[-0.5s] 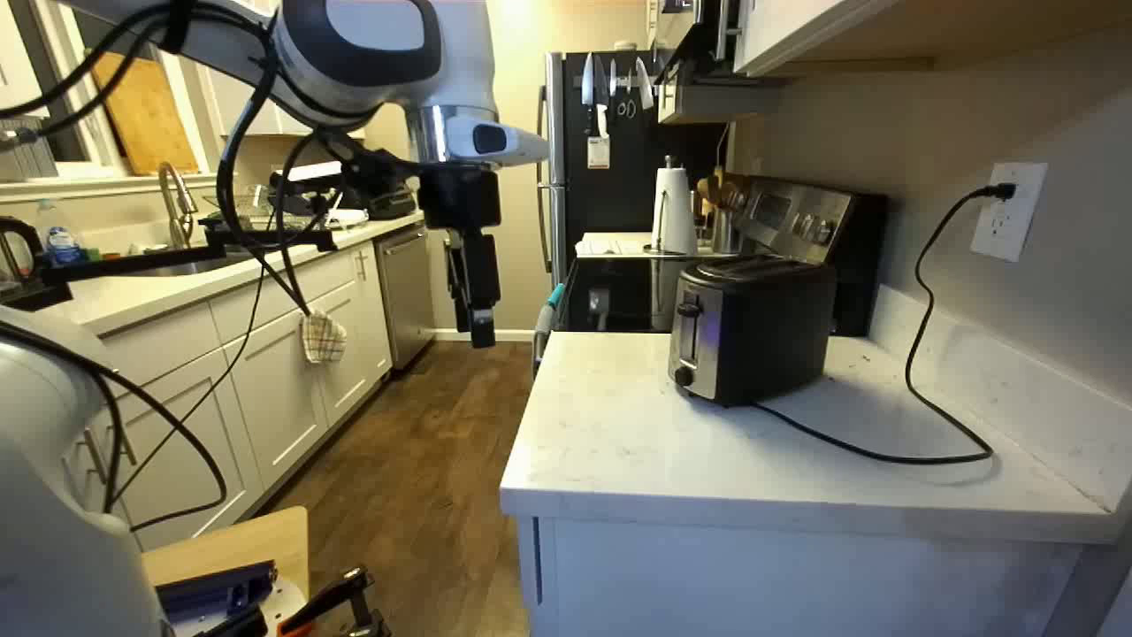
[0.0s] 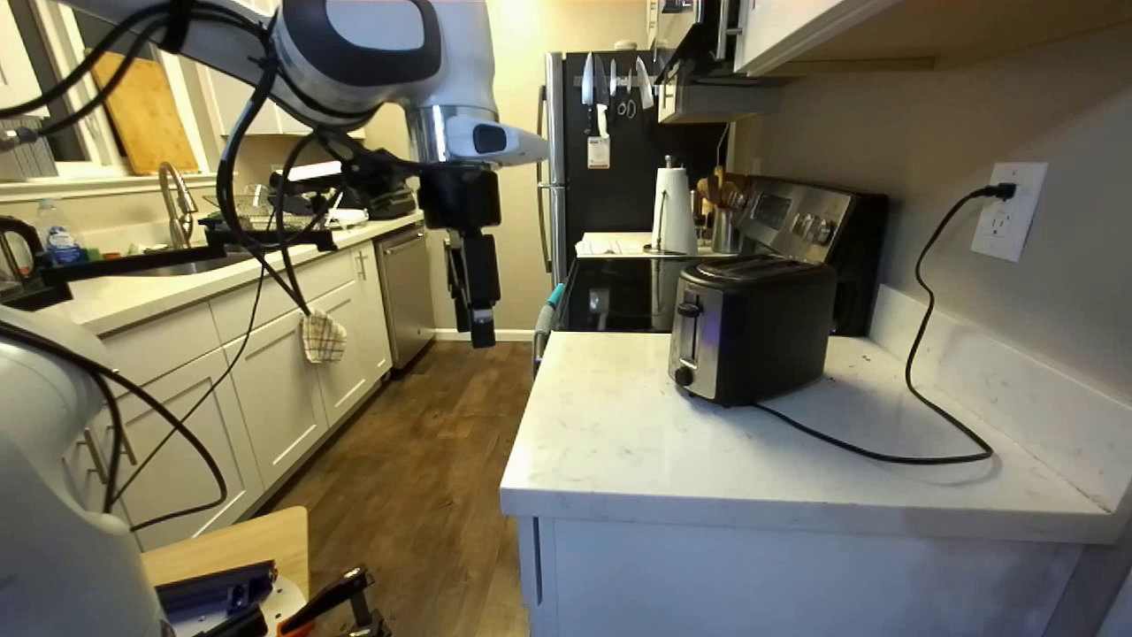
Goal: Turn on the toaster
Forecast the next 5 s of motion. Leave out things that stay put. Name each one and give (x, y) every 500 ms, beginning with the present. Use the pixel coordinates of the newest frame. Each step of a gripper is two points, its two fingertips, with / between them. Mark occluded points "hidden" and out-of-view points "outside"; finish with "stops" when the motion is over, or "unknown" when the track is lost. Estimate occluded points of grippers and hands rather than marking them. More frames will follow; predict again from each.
black toaster lever: (688, 310) (688, 310) (688, 310) (687, 309) (685, 308) (683, 306) (683, 306) (683, 306) (683, 308) (682, 321) (681, 334)
gripper: (484, 345)/(470, 332) (509, 346)/(494, 331) (611, 331)/(592, 308) (660, 302)/(639, 284) (681, 297)/(673, 291) (674, 297)/(674, 297) (675, 293)/(675, 293) (684, 293)/(684, 293) (684, 293)/(684, 293) (683, 313)/(682, 313) (682, 330)/(681, 329)

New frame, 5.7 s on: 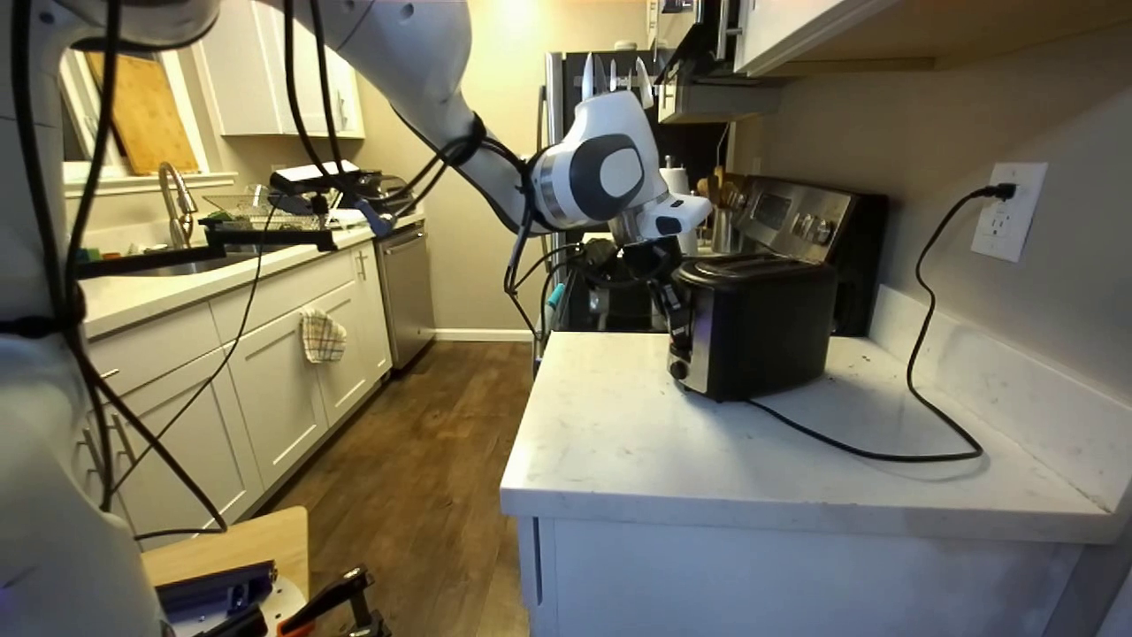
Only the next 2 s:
gripper: (682, 344)/(682, 344) (681, 343)/(681, 342) (661, 308)/(661, 308) (616, 298)/(616, 298) (614, 301)/(611, 297)

